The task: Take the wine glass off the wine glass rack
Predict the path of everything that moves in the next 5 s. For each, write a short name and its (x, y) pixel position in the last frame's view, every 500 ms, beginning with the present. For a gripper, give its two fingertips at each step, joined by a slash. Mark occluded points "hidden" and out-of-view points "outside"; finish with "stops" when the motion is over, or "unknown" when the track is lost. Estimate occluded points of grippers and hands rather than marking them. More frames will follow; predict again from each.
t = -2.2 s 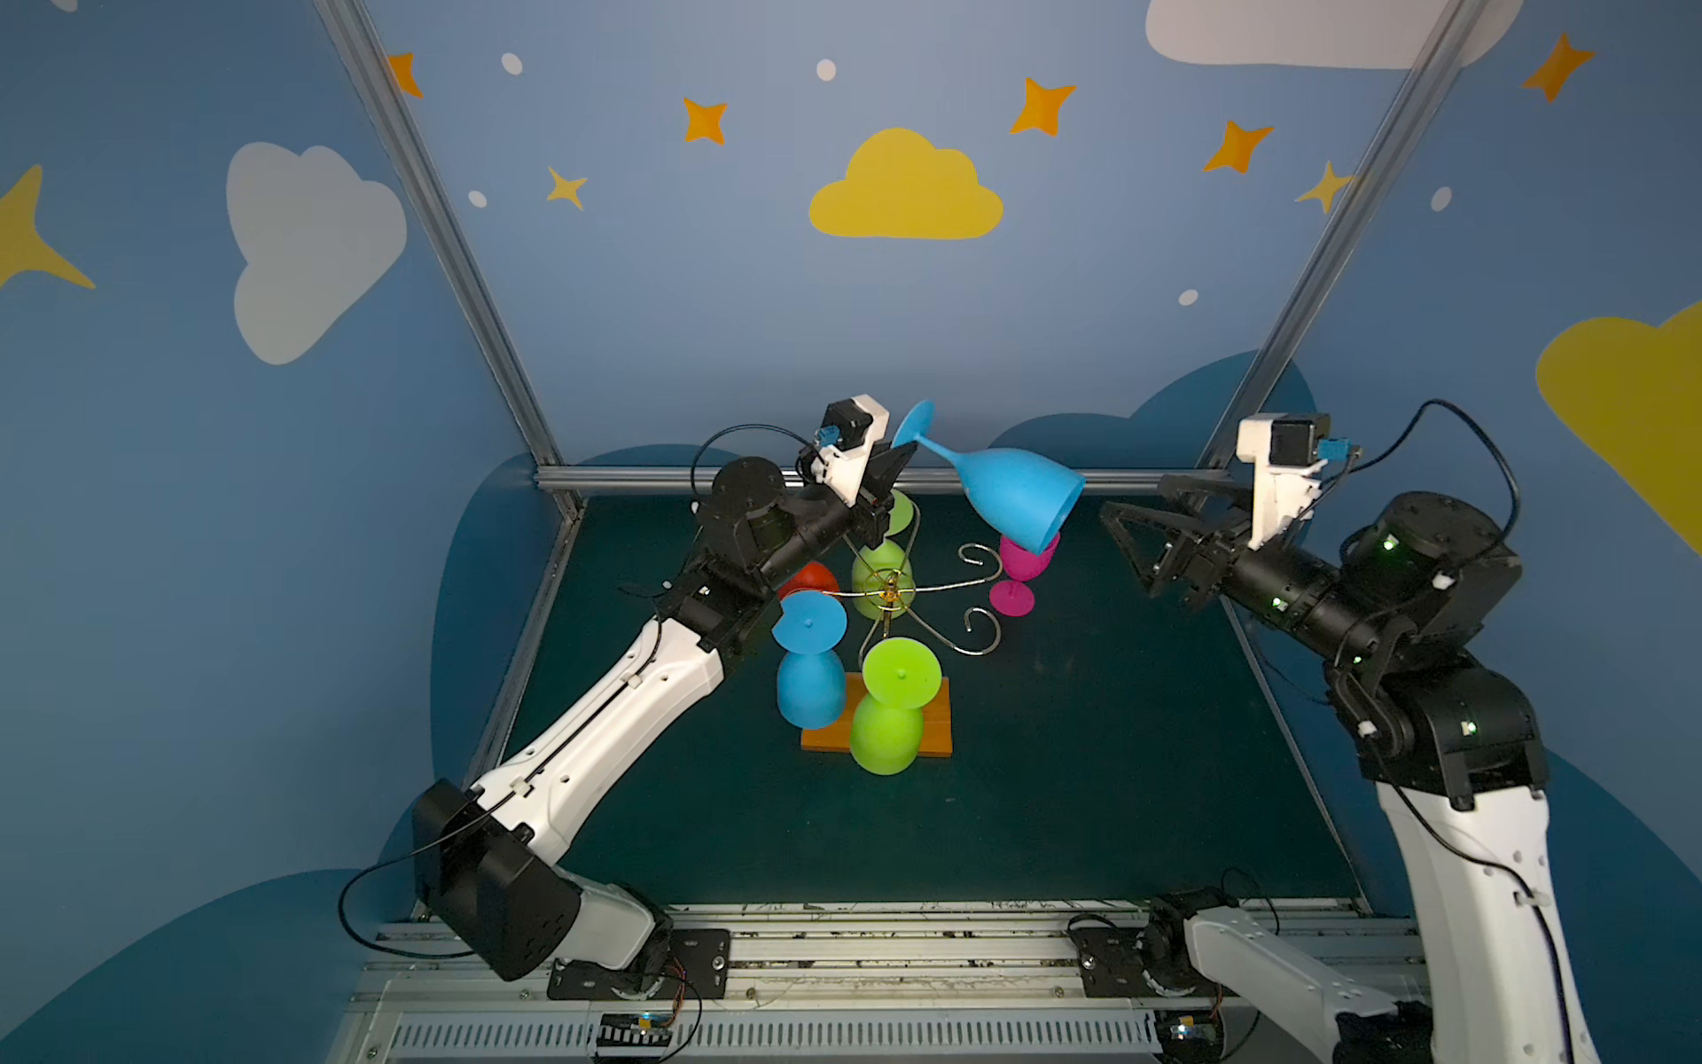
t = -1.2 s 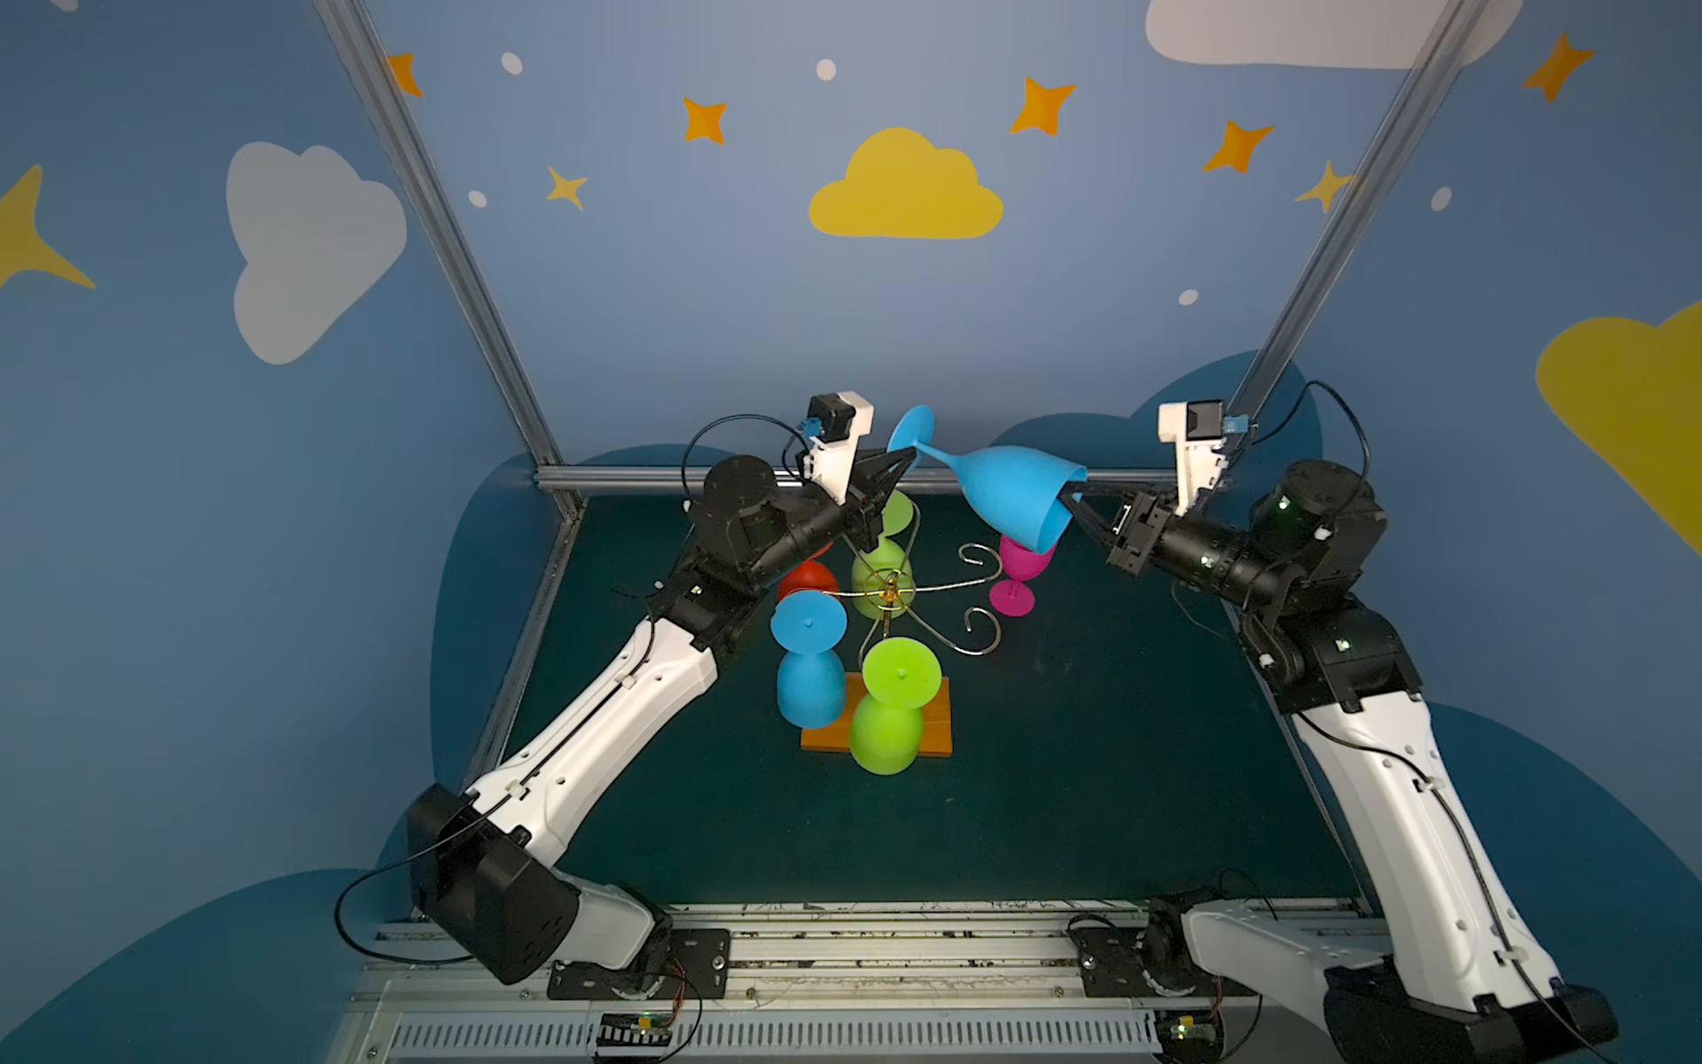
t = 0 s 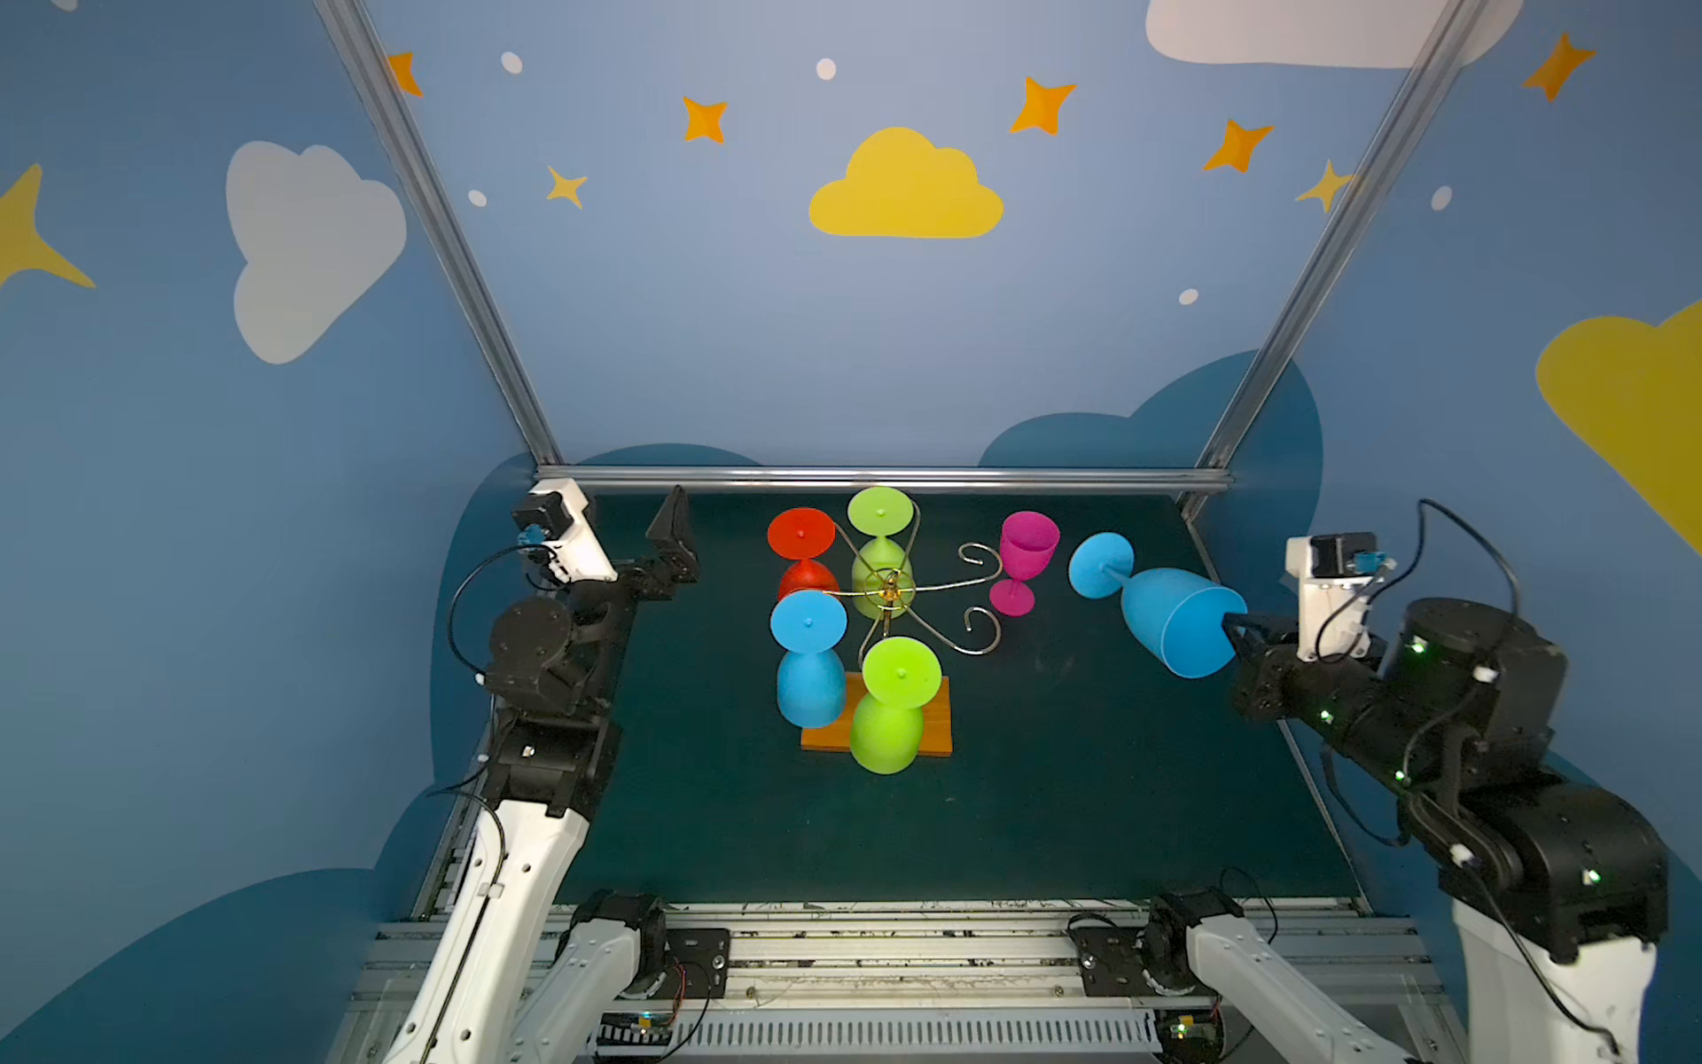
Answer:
blue plastic wine glass: (1162, 609) (1130, 625) (1113, 591) (1098, 568) (1090, 576) (1086, 571) stops
robot's left gripper: (599, 494)/(681, 489) (590, 551)/(660, 532) (579, 552)/(650, 533) stops
robot's right gripper: (1224, 614)/(1224, 614) (1165, 627)/(1165, 627) (1155, 584)/(1155, 584) (1135, 548)/(1135, 548) (1124, 563)/(1125, 563) (1122, 559)/(1123, 559) (1107, 549)/(1122, 551) (1110, 502)/(1130, 505) (1135, 502)/(1156, 508) (1057, 633)/(1069, 634) (981, 680)/(990, 682)

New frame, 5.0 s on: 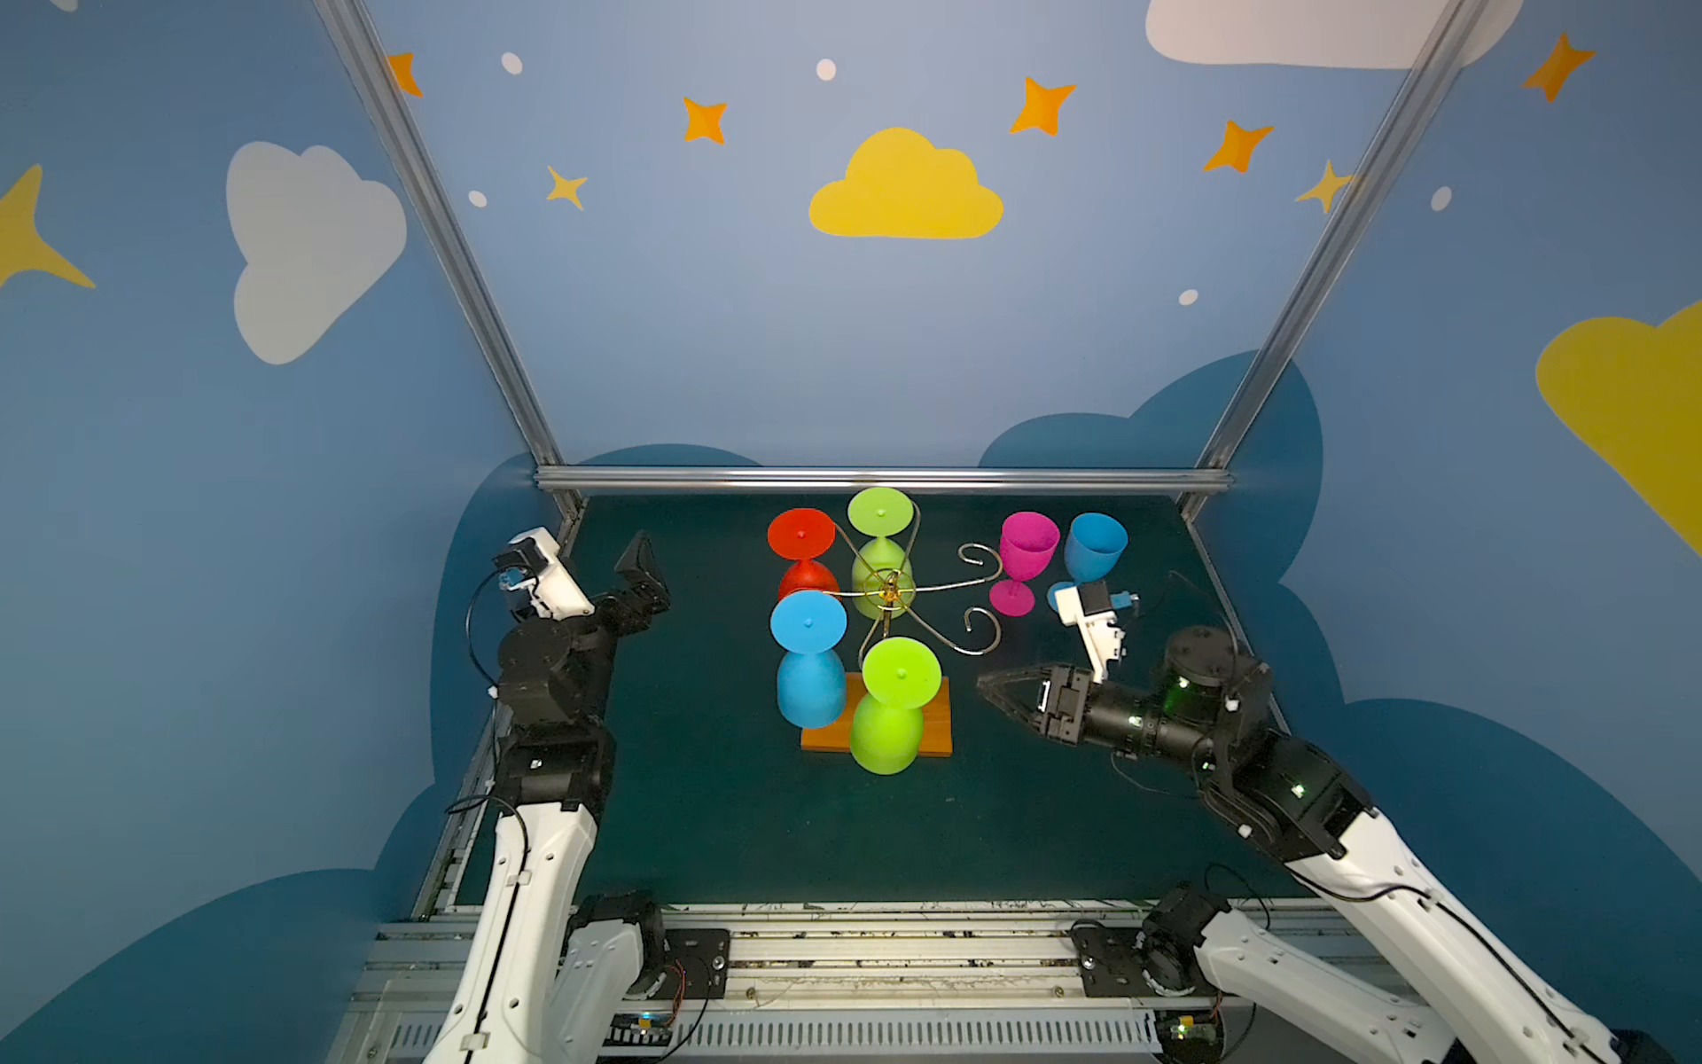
green plastic wine glass: (894, 705) (890, 706) (886, 707) (884, 695) (884, 678) (896, 666) (897, 659) (886, 668) stops
robot's right gripper: (982, 680)/(991, 682) (934, 678)/(946, 678) (929, 679)/(941, 679) (914, 676)/(924, 676) (917, 669)/(917, 669) (923, 666)/(923, 666) (936, 643)/(937, 643) (918, 648)/(918, 648) (912, 652)/(913, 652) (919, 663)/(919, 663) (907, 669)/(908, 670)

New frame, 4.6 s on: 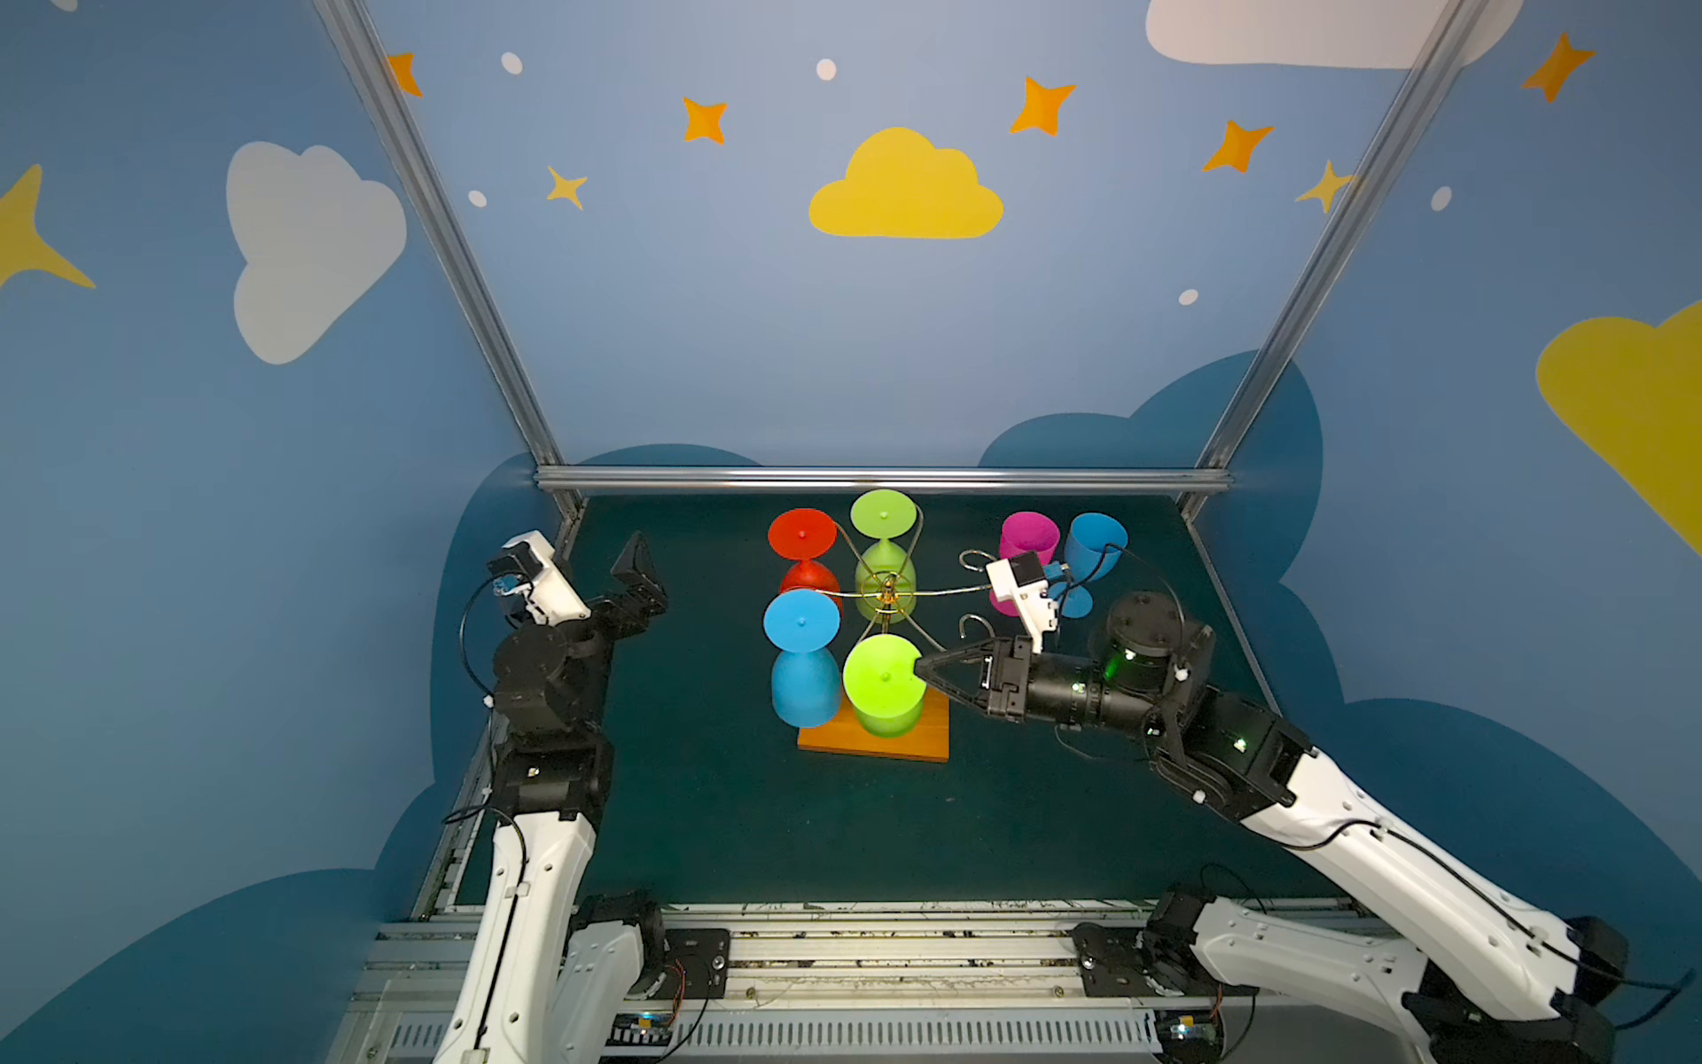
green plastic wine glass: (886, 684) (880, 676) (875, 669) (876, 661) (898, 655) (928, 666) (962, 696) (1026, 715) (1100, 661) (1120, 565) (1056, 499)
robot's left gripper: (568, 559)/(638, 537) (568, 559)/(638, 537) (567, 559)/(638, 537) (566, 559)/(637, 537) (566, 559)/(637, 537) (566, 559)/(637, 537) (565, 559)/(636, 537) (563, 560)/(634, 537) (602, 485)/(658, 473) (801, 450)/(822, 468) (909, 474)/(915, 502)
robot's right gripper: (917, 666)/(918, 667) (904, 667)/(904, 667) (900, 655)/(901, 655) (908, 635)/(908, 635) (925, 629)/(926, 629) (961, 636)/(961, 636) (993, 678)/(993, 678) (1050, 701)/(1050, 701) (1126, 660)/(1126, 660) (1140, 571)/(1140, 571) (1084, 507)/(1084, 507)

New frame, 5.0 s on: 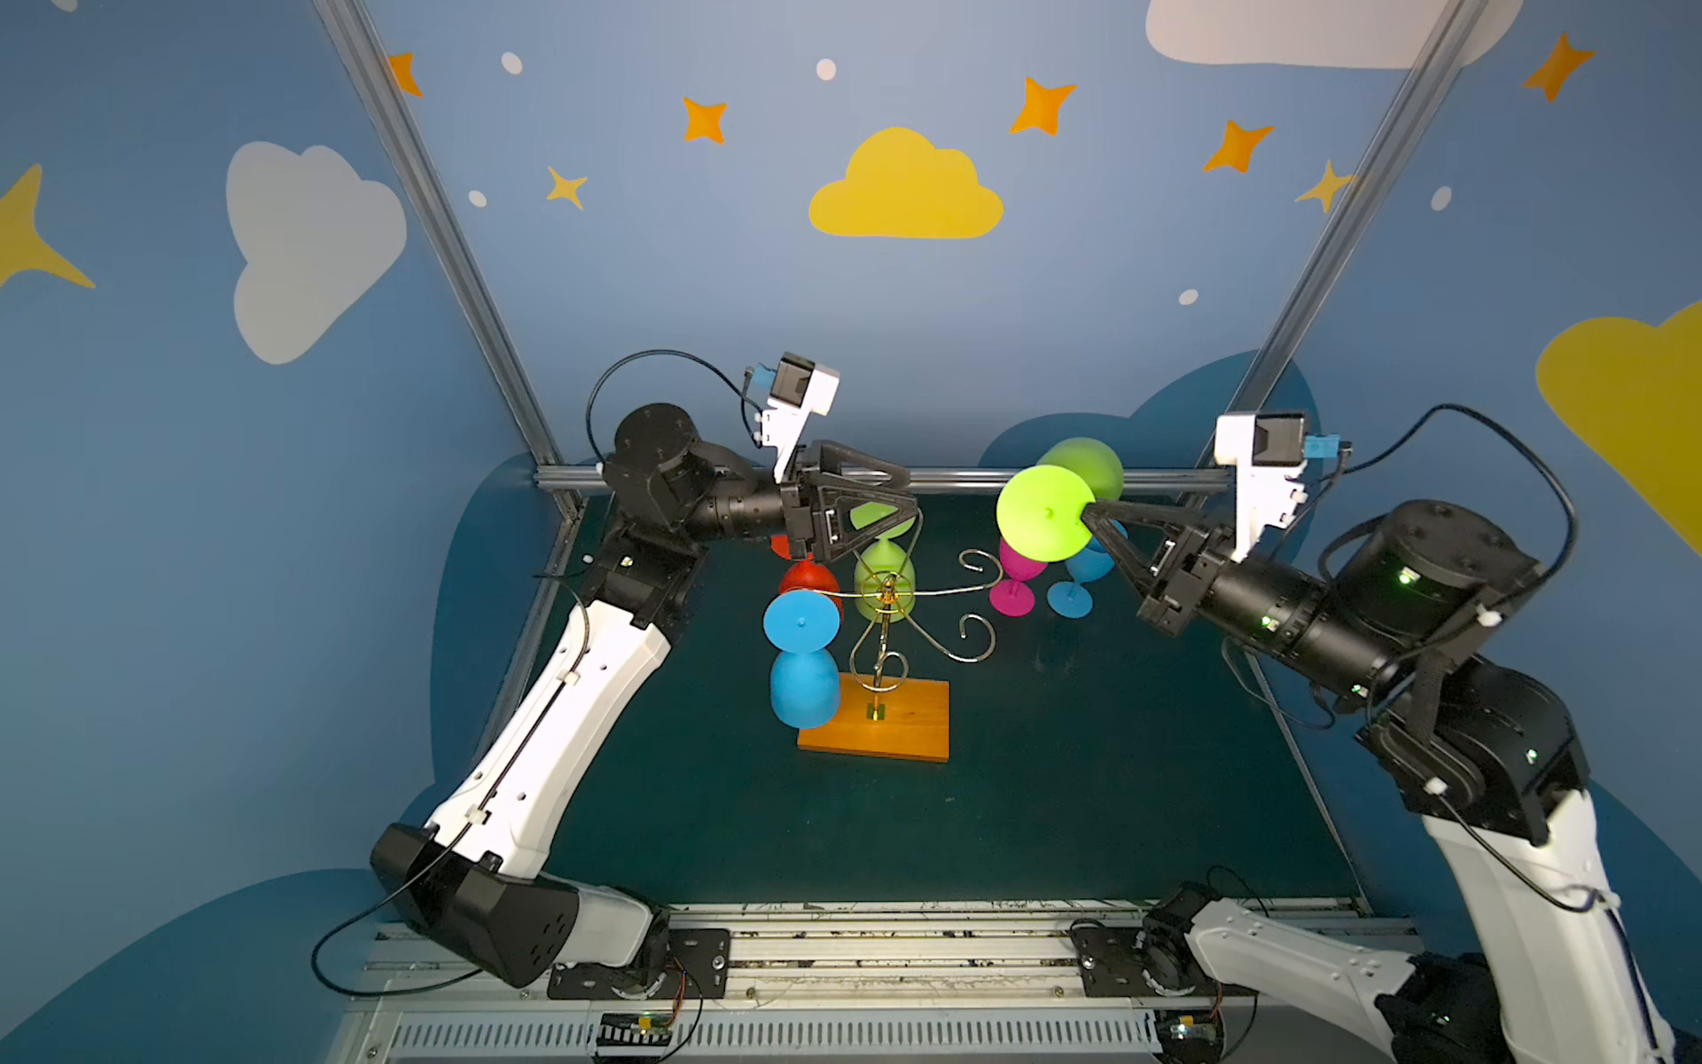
green plastic wine glass: (1058, 500) (1014, 491) (979, 483) (976, 474) (957, 455) (949, 447) (949, 447) (949, 444) (1014, 449) (1040, 476) (1022, 490)
robot's left gripper: (905, 474)/(911, 502) (953, 481)/(952, 513) (965, 493)/(964, 507) (947, 470)/(947, 470) (926, 433)/(926, 433) (926, 436)/(926, 436) (924, 436)/(924, 436) (924, 434)/(923, 432) (877, 425)/(897, 428) (888, 427)/(926, 472) (915, 420)/(949, 471)
robot's right gripper: (1089, 510)/(1089, 509) (1039, 494)/(1039, 493) (1009, 485)/(1009, 485) (1018, 496)/(1031, 486) (1029, 539)/(1085, 481) (965, 511)/(1009, 442) (939, 493)/(975, 422) (940, 482)/(963, 439) (1000, 496)/(1035, 460) (1027, 526)/(1069, 497) (992, 538)/(1032, 508)

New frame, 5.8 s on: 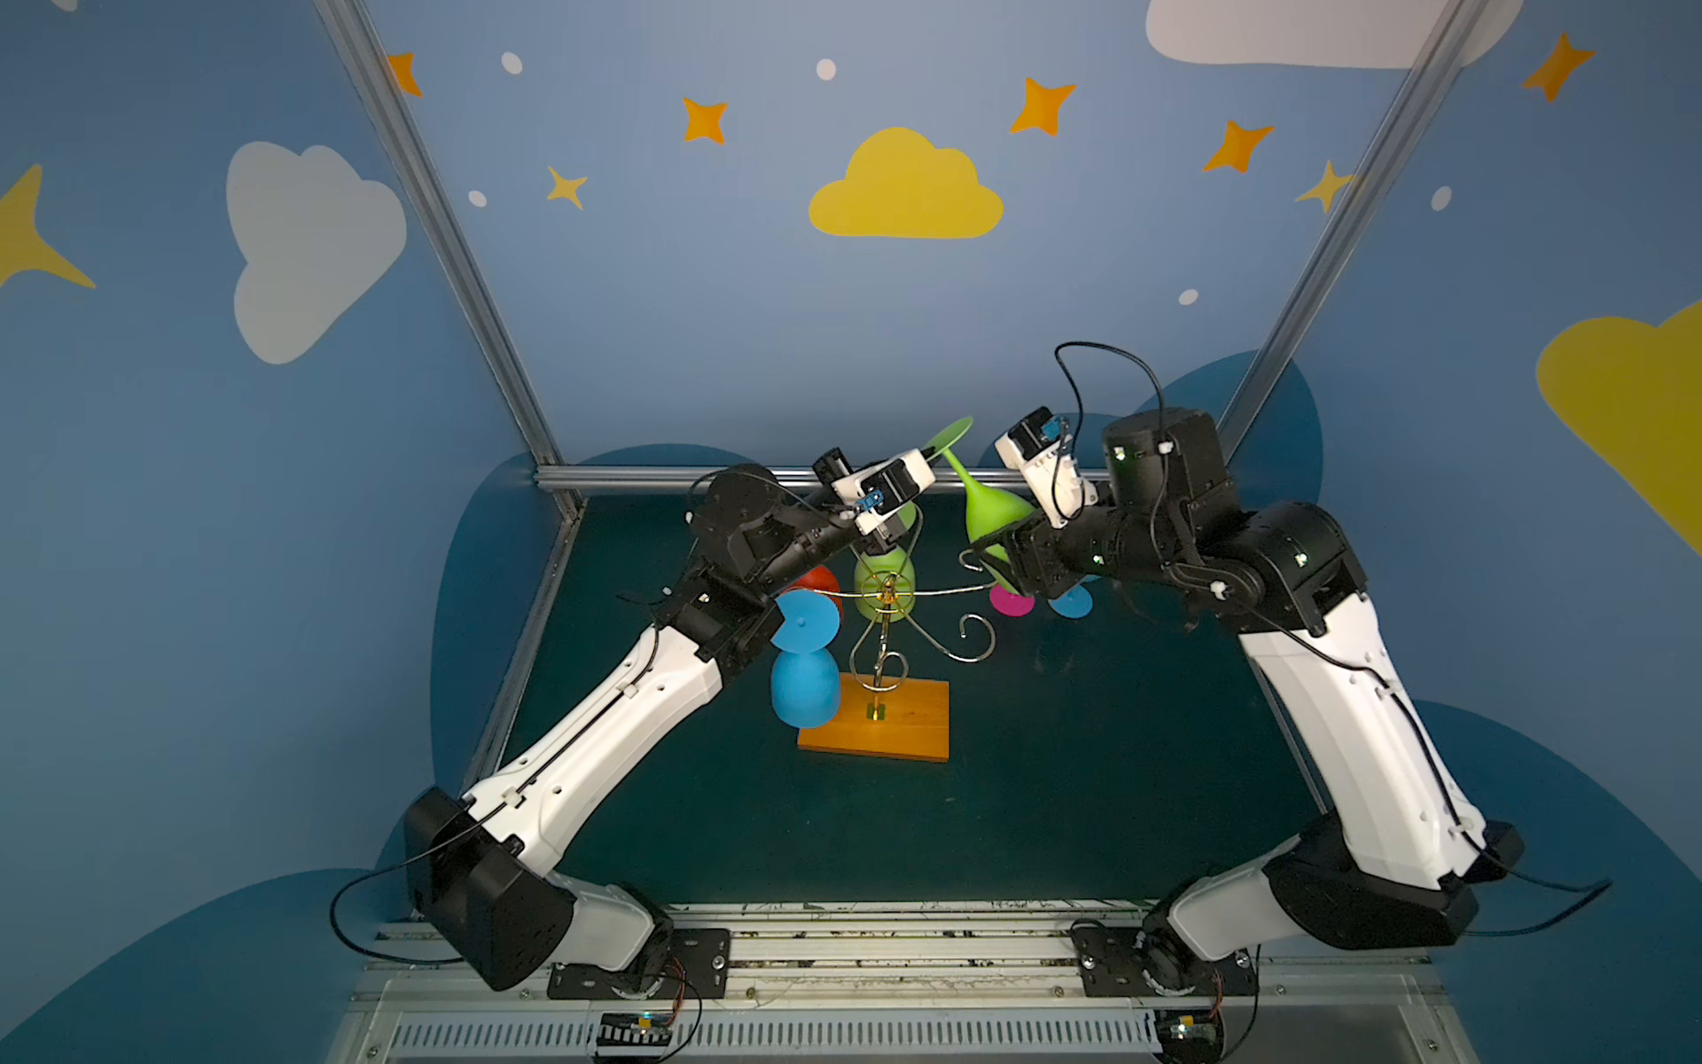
green plastic wine glass: (995, 513) (1008, 511) (981, 481) (984, 487) (987, 493) (989, 504) (988, 534) (987, 559) stops
robot's left gripper: (935, 451)/(936, 453) (920, 453)/(921, 453) (890, 450)/(890, 450) (897, 456)/(897, 456) (897, 457)/(898, 457) (891, 451)/(897, 455) (873, 448)/(900, 464) (859, 442)/(888, 459) (843, 443)/(874, 462) (835, 444)/(869, 463) (829, 442)/(863, 462)
robot's right gripper: (977, 547)/(1017, 519) (1002, 537)/(1056, 499) (1112, 526)/(1163, 500) (1048, 502)/(1076, 496) (1036, 489)/(1059, 483) (1057, 485)/(1081, 479) (1089, 485)/(1115, 480) (1102, 545)/(1130, 542) (1074, 547)/(1092, 546) (1056, 544)/(1073, 542) (1024, 554)/(1041, 549)

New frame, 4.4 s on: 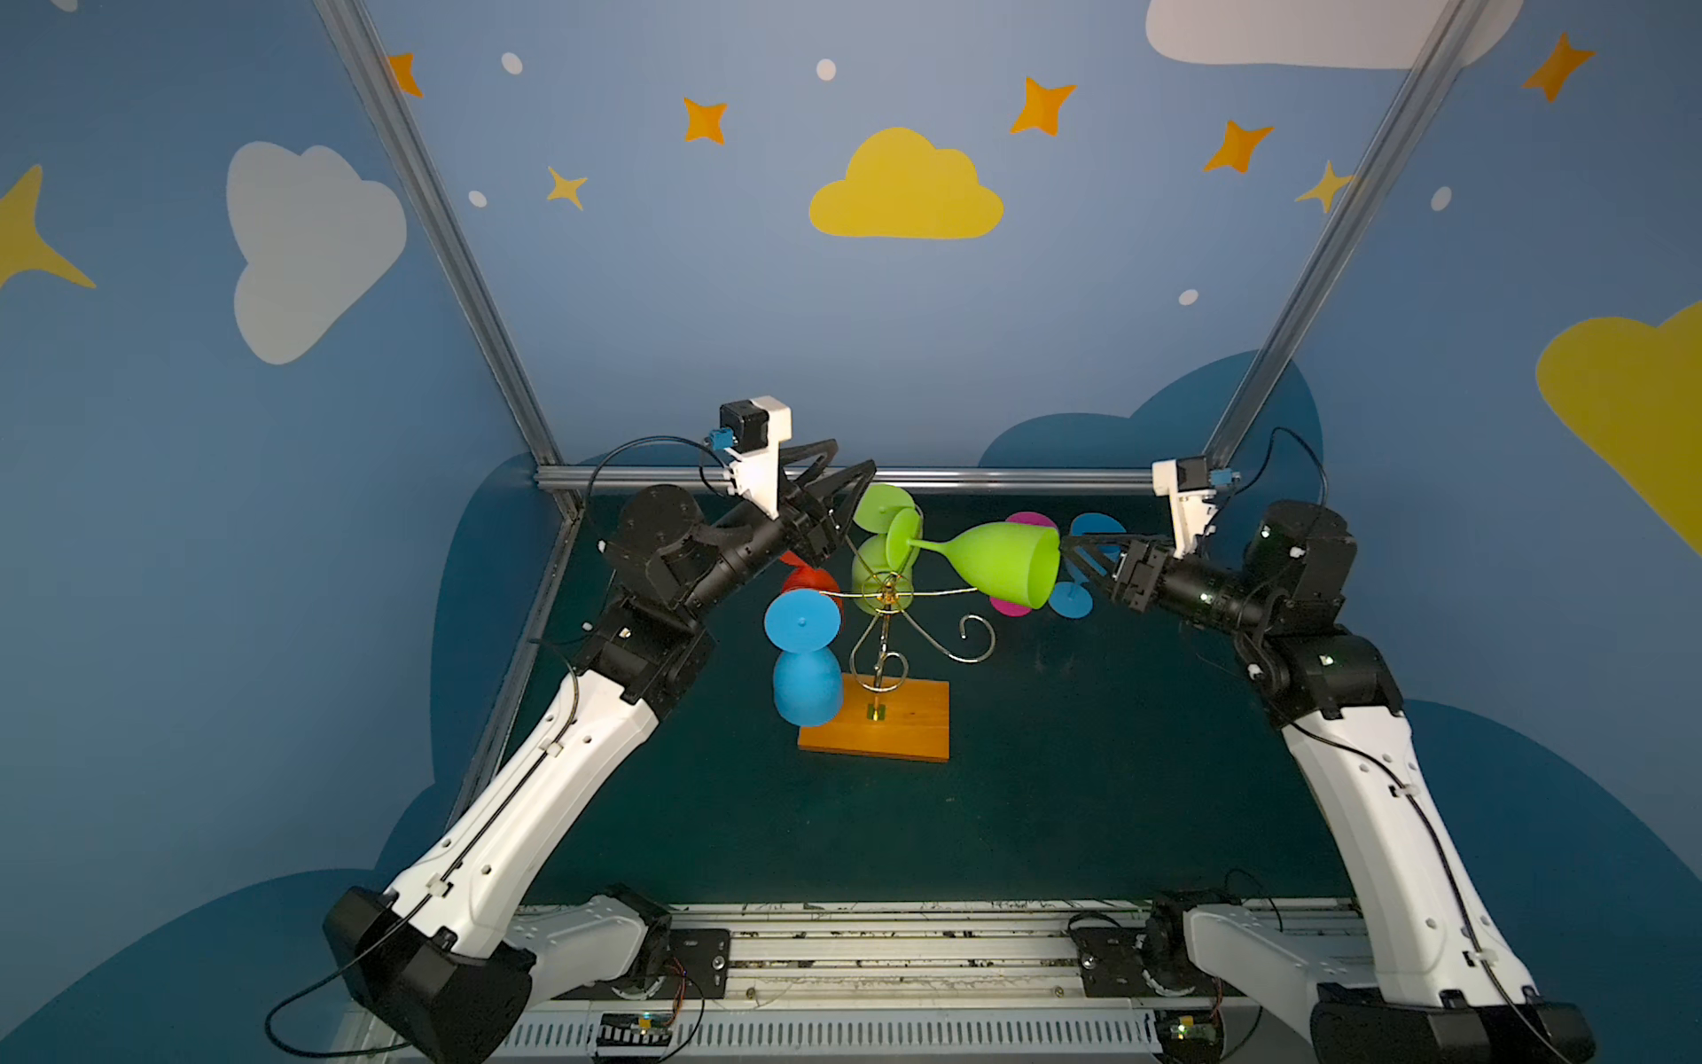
robot's left gripper: (836, 444)/(869, 463) (830, 441)/(864, 461) (827, 445)/(862, 466) (818, 443)/(858, 465) (788, 439)/(858, 473) (760, 447)/(835, 478) (747, 446)/(825, 476) (741, 454)/(818, 482) stops
robot's right gripper: (1063, 543)/(1079, 540) (1028, 553)/(1045, 548) (1022, 555)/(1038, 548) (1036, 555)/(1056, 547) (1069, 556)/(1095, 546) (1086, 564)/(1132, 546) (1076, 566)/(1117, 551) (1119, 563)/(1120, 562) (1096, 572)/(1114, 564) (1063, 547)/(1078, 542) (1040, 543)/(1044, 541)

